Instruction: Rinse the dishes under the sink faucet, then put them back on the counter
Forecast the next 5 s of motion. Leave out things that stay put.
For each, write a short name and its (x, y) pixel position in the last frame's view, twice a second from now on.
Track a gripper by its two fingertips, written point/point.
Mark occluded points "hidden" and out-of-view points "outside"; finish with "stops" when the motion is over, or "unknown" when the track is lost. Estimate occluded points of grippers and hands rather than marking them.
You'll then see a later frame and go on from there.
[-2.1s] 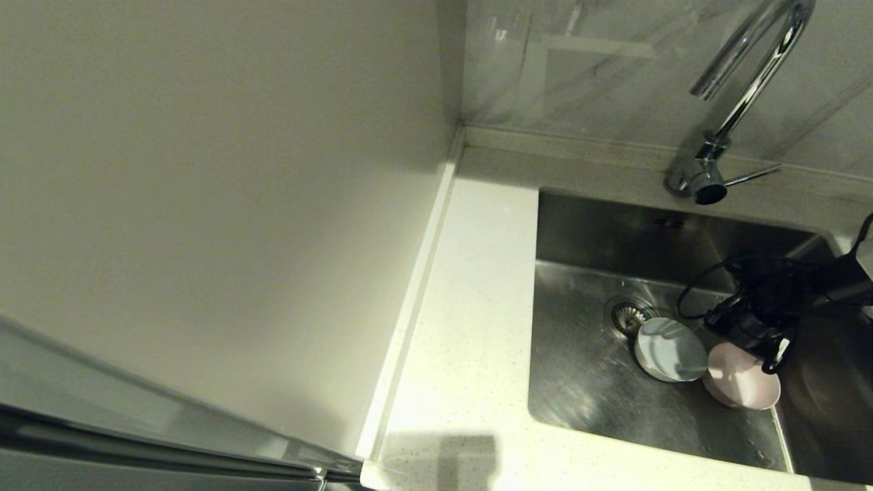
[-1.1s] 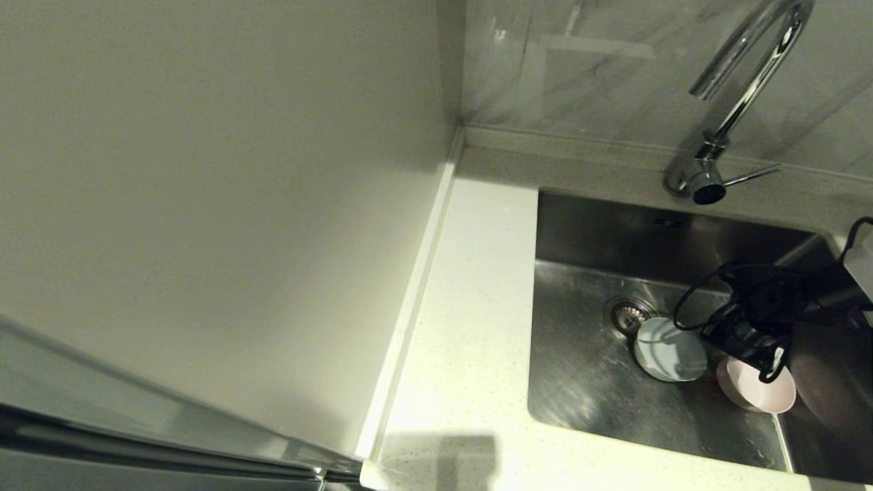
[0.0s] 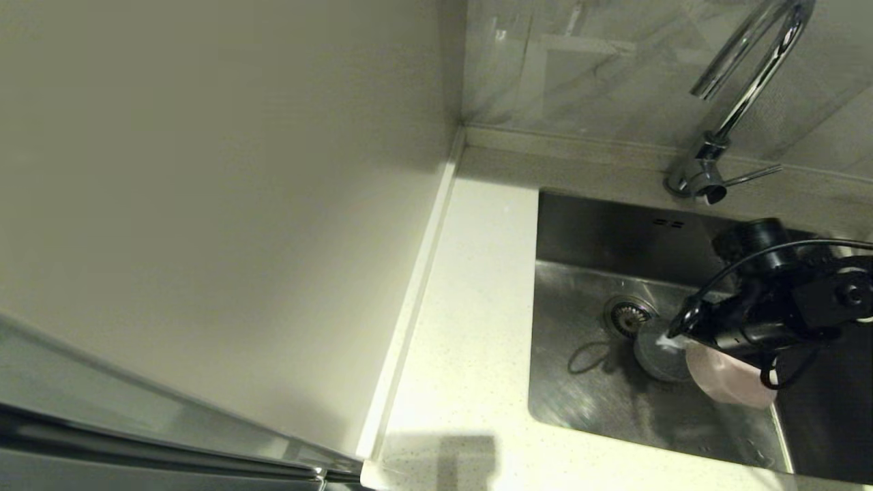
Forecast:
pink bowl: (733, 368) (669, 331) (658, 281) (671, 286) (752, 336) hidden hidden hidden hidden hidden hidden
robot's right gripper: (692, 343)/(695, 344) (638, 293)/(640, 295) (611, 232)/(613, 235) (605, 224)/(606, 227) (743, 299)/(745, 301) outside outside outside outside (864, 264)/outside (732, 275)/(790, 262)

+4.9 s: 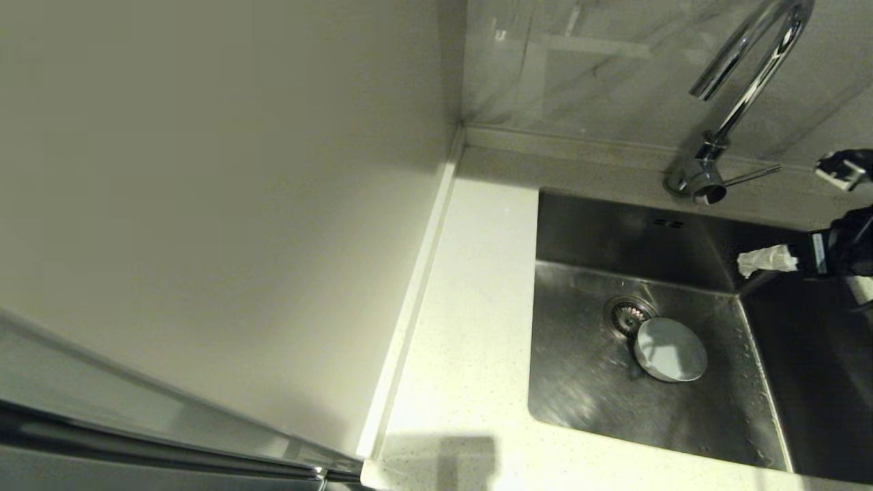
light blue bowl: (670, 349) (670, 349) (670, 349) (670, 349) (670, 349) (670, 333) (700, 319) (733, 305) hidden hidden hidden
robot's right gripper: (741, 267)/(802, 258) (685, 311)/(733, 294) (664, 330)/(708, 315) (670, 335)/(715, 322) (670, 350)/(710, 339) (693, 337)/(694, 336) (703, 324)/(704, 324) (762, 305)/(764, 305) outside outside outside

